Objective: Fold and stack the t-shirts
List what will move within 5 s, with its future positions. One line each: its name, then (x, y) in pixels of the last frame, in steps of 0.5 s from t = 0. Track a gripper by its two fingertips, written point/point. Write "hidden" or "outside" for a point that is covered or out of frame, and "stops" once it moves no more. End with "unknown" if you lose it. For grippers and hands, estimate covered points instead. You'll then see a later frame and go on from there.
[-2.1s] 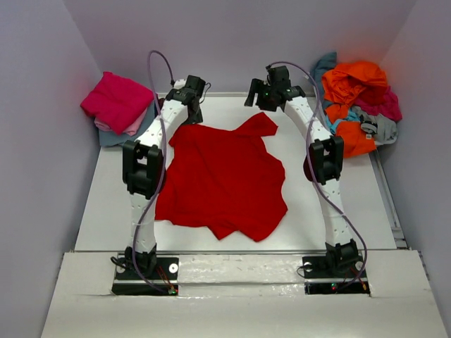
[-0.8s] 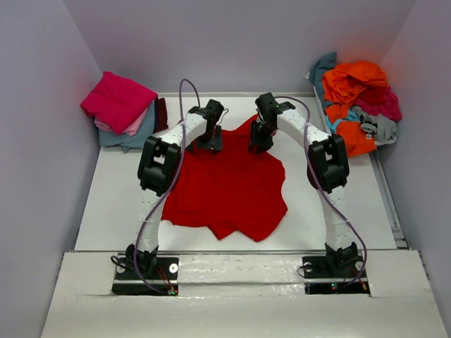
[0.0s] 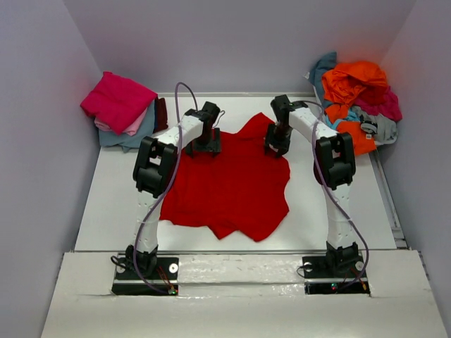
left gripper: (190, 156)/(215, 156) (190, 156)/(214, 156) (190, 156)/(214, 156) (189, 153)/(215, 153) (189, 150)/(215, 149) (187, 145)/(214, 145) (186, 143)/(213, 143) (185, 148)/(212, 148) (179, 145)/(205, 143) (175, 141)/(199, 138) (175, 140)/(198, 137)
right gripper: (266, 153)/(276, 157) (284, 149)/(296, 154) (276, 137)/(284, 141) (270, 141)/(277, 144) (265, 150)/(272, 151) (271, 153)/(279, 155) (279, 154)/(288, 157) (284, 151)/(294, 154) (285, 147)/(296, 151) stops

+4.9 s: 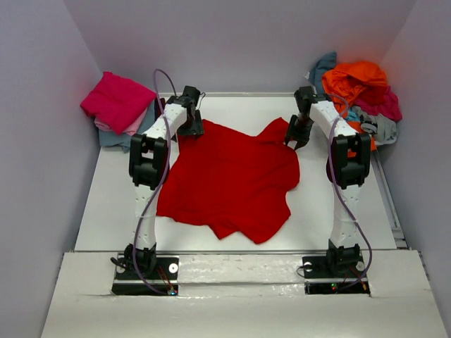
left gripper: (175, 140)/(198, 137) (175, 137)/(195, 134) (177, 135)/(183, 134) (176, 133)/(180, 134) (176, 135)/(180, 136) (176, 134)/(179, 135) (175, 133)/(179, 134) stops
right gripper: (285, 146)/(295, 149) (286, 150)/(296, 154) (286, 150)/(296, 154) (285, 144)/(295, 147) (285, 126)/(296, 130) (287, 130)/(296, 135) (288, 133)/(297, 137) (288, 130)/(297, 134) (284, 127)/(294, 130) (280, 120)/(289, 125) (279, 124)/(288, 129)

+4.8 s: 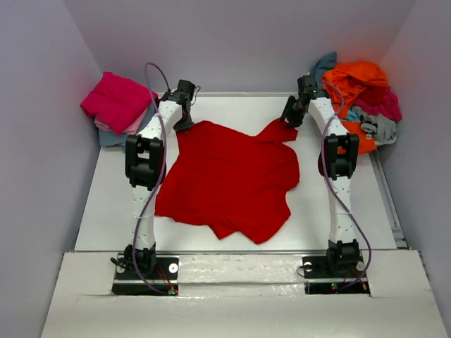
right gripper: (280, 123)/(289, 127) (280, 126)/(287, 130) (281, 128)/(285, 130) (282, 127)/(285, 129) (282, 121)/(284, 122) (276, 110)/(279, 111) (269, 117)/(272, 118) (271, 113)/(278, 115) (273, 108)/(285, 112) (278, 116)/(289, 121) (276, 125)/(286, 130)

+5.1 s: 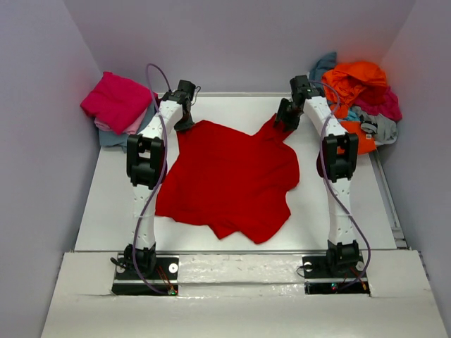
right gripper: (275, 127)/(285, 132) (271, 127)/(280, 132) (265, 117)/(274, 122) (270, 122)/(280, 127) (278, 120)/(289, 126) (288, 122)/(298, 128) (288, 122)/(297, 129) (287, 121)/(296, 128) (288, 123)/(296, 129) (290, 124)/(295, 128) (292, 122)/(294, 124)

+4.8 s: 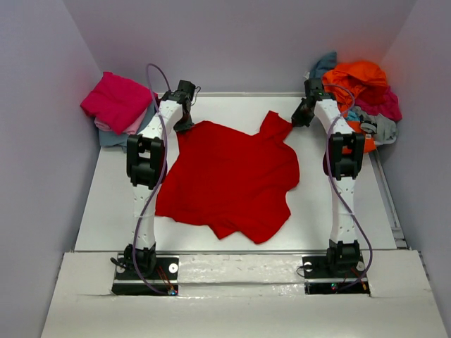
red t-shirt: (228, 177) (228, 177) (229, 173) (230, 170) (229, 167) (227, 166) (226, 167) (227, 170) (227, 174) stops
left gripper: (175, 130)/(179, 131) (175, 129)/(178, 130) (173, 120)/(177, 120) (169, 113)/(172, 113) (165, 109)/(168, 109) (165, 107)/(168, 107) (163, 107)/(166, 107) (158, 116)/(161, 116) (153, 125)/(156, 125) (170, 130)/(173, 130) (183, 122)/(186, 122)
right gripper: (292, 124)/(294, 126) (292, 120)/(294, 121) (296, 107)/(299, 108) (301, 96)/(303, 98) (304, 91)/(306, 93) (302, 93)/(305, 95) (305, 96)/(307, 98) (313, 100)/(315, 102) (320, 104)/(322, 107) (319, 105)/(321, 108) (305, 105)/(307, 107)

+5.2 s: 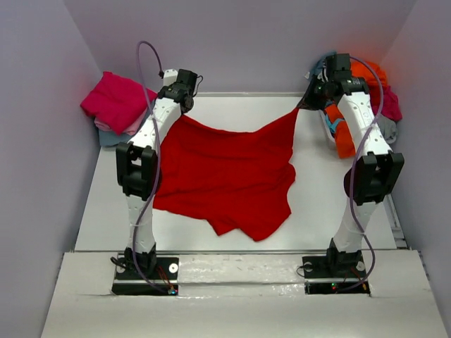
red t-shirt: (225, 175) (224, 170) (223, 173) (223, 178) (222, 182) (222, 183) (221, 184) stops
left gripper: (180, 114)/(183, 114) (170, 108)/(173, 108) (166, 115)/(168, 115) (159, 137)/(162, 137) (156, 130)/(159, 130) (155, 137)/(158, 137) (153, 144)/(156, 144) (147, 145)/(149, 145) (147, 150)/(149, 150) (147, 157)/(153, 157) (144, 168)/(166, 161)
right gripper: (297, 106)/(299, 108) (297, 101)/(300, 102) (288, 104)/(290, 106) (291, 120)/(293, 121) (297, 131)/(299, 132) (294, 142)/(296, 144) (290, 154)/(292, 156) (290, 158)/(292, 159) (292, 168)/(294, 170) (284, 170)/(292, 174) (283, 168)/(292, 172)

